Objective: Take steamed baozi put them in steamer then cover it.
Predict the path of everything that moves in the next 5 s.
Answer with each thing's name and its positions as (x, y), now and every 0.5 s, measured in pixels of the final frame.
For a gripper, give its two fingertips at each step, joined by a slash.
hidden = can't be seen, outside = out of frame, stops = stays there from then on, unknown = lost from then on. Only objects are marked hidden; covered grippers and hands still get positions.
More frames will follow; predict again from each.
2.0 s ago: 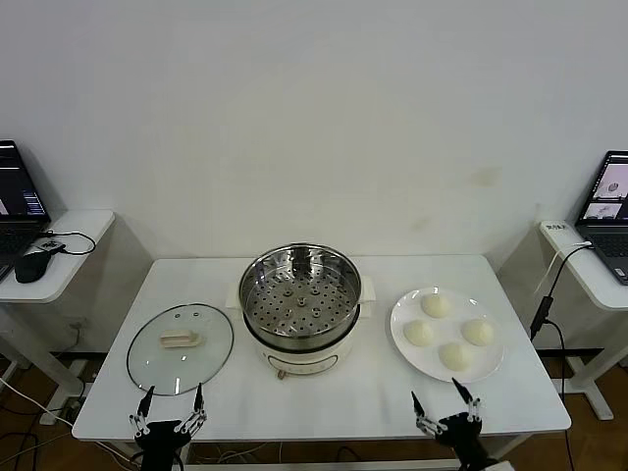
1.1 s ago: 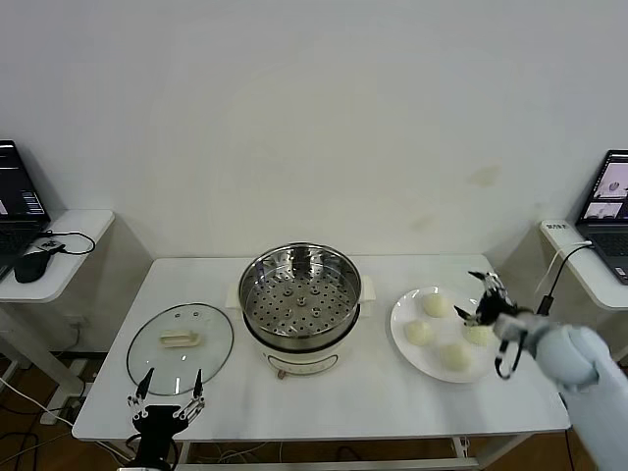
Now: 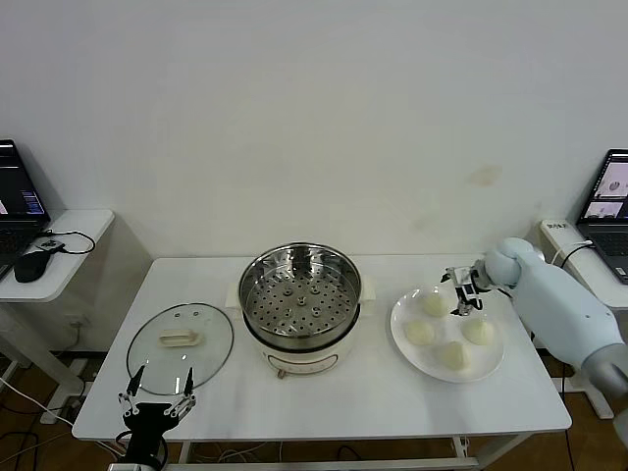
white steamed baozi: (437, 305) (437, 305) (439, 300) (441, 295) (422, 266) (375, 238) (320, 246) (303, 264) (302, 270) stops
robot's left gripper: (142, 366)/(188, 368) (139, 367)/(186, 368) (139, 367)/(186, 368) (140, 366)/(187, 367) (140, 361)/(188, 363) (137, 354)/(185, 357) (130, 354)/(178, 354) (132, 352)/(180, 353) (134, 352)/(182, 353) (134, 349)/(183, 350) (137, 345)/(185, 348)
robot's right gripper: (440, 287)/(449, 317) (434, 294)/(441, 320) (438, 294)/(444, 317) (441, 287)/(446, 307) (417, 247)/(424, 269) (351, 221)/(362, 244) (301, 248)/(318, 266) (290, 266)/(309, 279) (290, 265)/(314, 278) (294, 245)/(321, 268) (362, 238)/(378, 274)

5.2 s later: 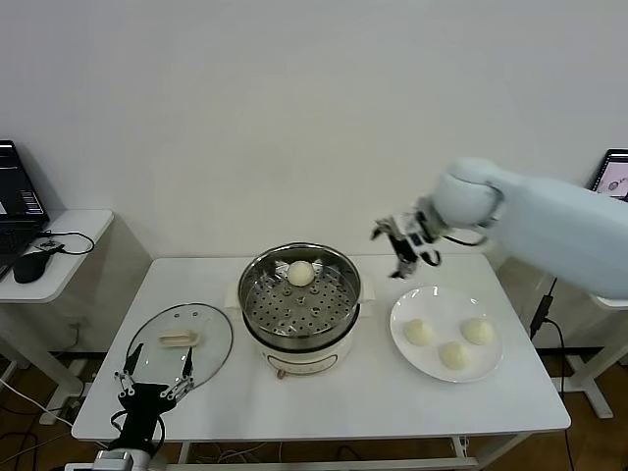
white steamed baozi: (419, 333) (419, 333) (419, 333) (419, 333) (418, 331) (416, 311) (392, 269) (344, 252) (307, 270) (271, 288) (266, 293)
robot's left gripper: (140, 345)/(188, 348) (136, 348)/(184, 351) (128, 353)/(176, 357) (126, 355)/(174, 358) (126, 354)/(174, 357) (127, 351)/(176, 354) (129, 347)/(178, 350) (123, 346)/(172, 348) stops
robot's right gripper: (397, 257)/(410, 294) (438, 297)/(450, 334) (435, 317)/(445, 350) (420, 317)/(429, 349) (414, 321)/(421, 344) (418, 298)/(424, 322) (383, 240)/(389, 268) (311, 248)/(316, 276) (276, 272)/(279, 299) (264, 280)/(267, 306) (278, 268)/(283, 301)

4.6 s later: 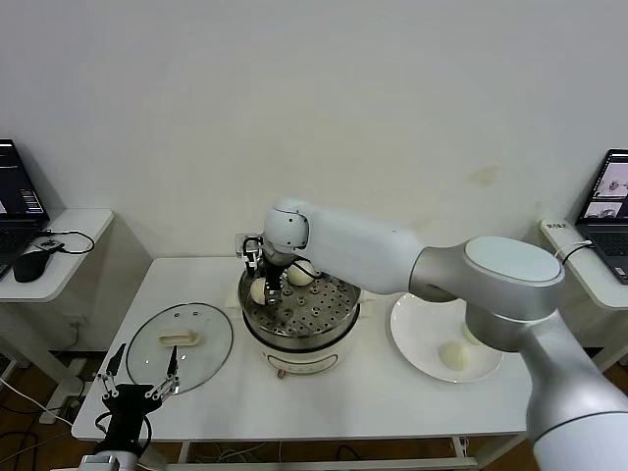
white steamed baozi: (455, 356) (455, 356) (455, 356) (455, 356) (455, 356) (455, 356) (454, 354) (445, 324) (434, 288) (381, 263) (321, 281)
robot's left gripper: (123, 344)/(173, 346) (124, 343)/(174, 345) (129, 344)/(179, 347) (134, 353)/(183, 356) (132, 358)/(181, 361) (127, 359)/(177, 362) (126, 358)/(176, 361) (127, 357)/(176, 361) (128, 351)/(178, 354) (122, 349)/(172, 352) (114, 347)/(165, 348)
robot's right gripper: (265, 278)/(268, 305) (286, 263)/(292, 296) (372, 260)/(385, 295) (443, 298)/(457, 334) (465, 330)/(477, 366) (453, 339)/(464, 373) (447, 343)/(456, 370) (453, 341)/(459, 359) (436, 287)/(442, 307) (364, 245)/(372, 265) (303, 283)/(315, 301)

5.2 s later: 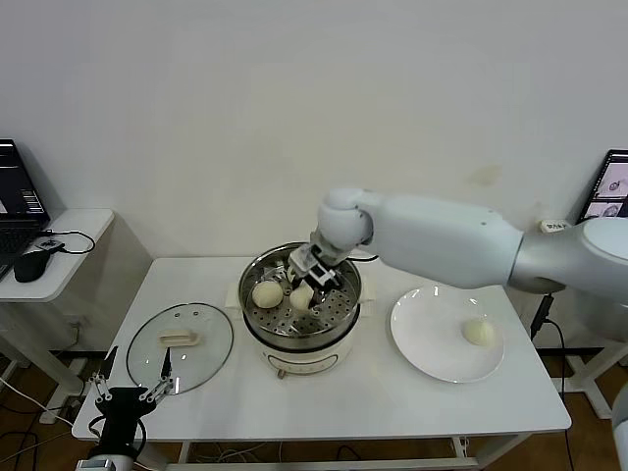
white steamed baozi: (303, 298) (295, 315) (295, 319) stops
white steamed baozi: (478, 332) (478, 332) (478, 332) (478, 332) (478, 332) (478, 332) (478, 332) (477, 331) (477, 326) (464, 297) (402, 251)
robot's right gripper: (294, 299)/(309, 315) (284, 317)/(303, 330) (280, 310)/(310, 330) (307, 270)/(334, 298) (405, 258)/(420, 292) (465, 290)/(475, 324) (478, 310)/(485, 342) (476, 318)/(482, 346) (478, 321)/(482, 341) (463, 282)/(467, 304) (392, 234)/(396, 259)

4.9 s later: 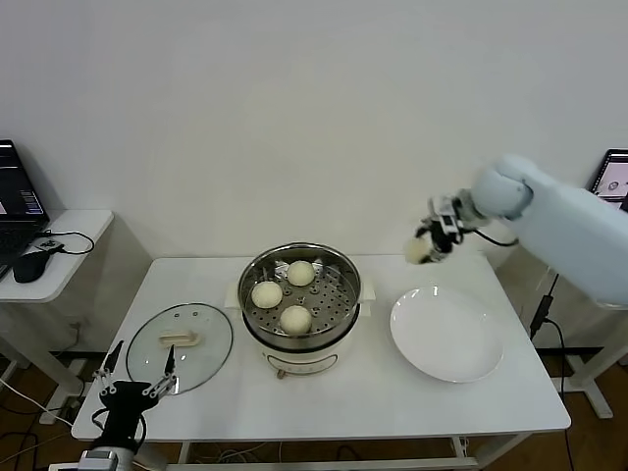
white steamed baozi: (418, 250) (339, 255) (326, 282) (328, 293) stops
robot's left gripper: (120, 341)/(170, 345) (114, 343)/(164, 345) (113, 342)/(163, 344) (114, 343)/(164, 345) (112, 341)/(162, 343) (108, 341)/(158, 341) (110, 330)/(155, 342) (138, 331)/(158, 355) (157, 317)/(168, 342) (167, 311)/(175, 335) (168, 302)/(175, 327)
robot's right gripper: (409, 237)/(413, 262) (339, 248)/(341, 273) (330, 274)/(330, 298) (330, 280)/(330, 307) (334, 250)/(331, 285) (357, 231)/(337, 263) (437, 247)/(401, 264) (535, 307)/(488, 309) (563, 346)/(514, 342) (571, 362)/(522, 357) (566, 370)/(517, 364)

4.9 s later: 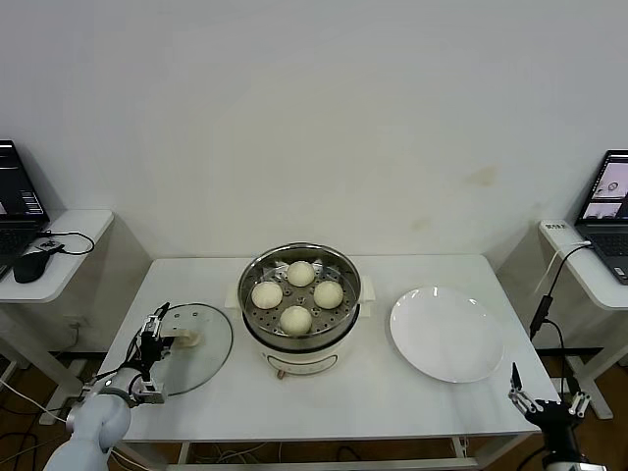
glass lid with cream handle: (181, 349) (181, 349) (176, 348) (153, 334) (154, 308) (200, 291) (245, 281) (276, 282) (289, 286) (294, 288) (299, 289)
robot's left gripper: (168, 303)/(175, 327) (170, 304)/(177, 324) (175, 313)/(177, 319) (153, 305)/(154, 307) (115, 266)/(117, 268) (186, 252)/(188, 255) (238, 241)/(239, 244) (269, 243)/(270, 246) (291, 249)/(292, 251) (297, 250)/(298, 252) (298, 251)/(298, 254)
robot's right gripper: (568, 369)/(519, 363) (560, 372)/(511, 367) (551, 372)/(504, 368) (541, 368)/(495, 365) (529, 364)/(483, 363) (506, 365)/(461, 367) (483, 367)/(439, 371) (476, 371)/(433, 376) (472, 377)/(430, 383) (468, 380)/(427, 385) (466, 382)/(425, 388)

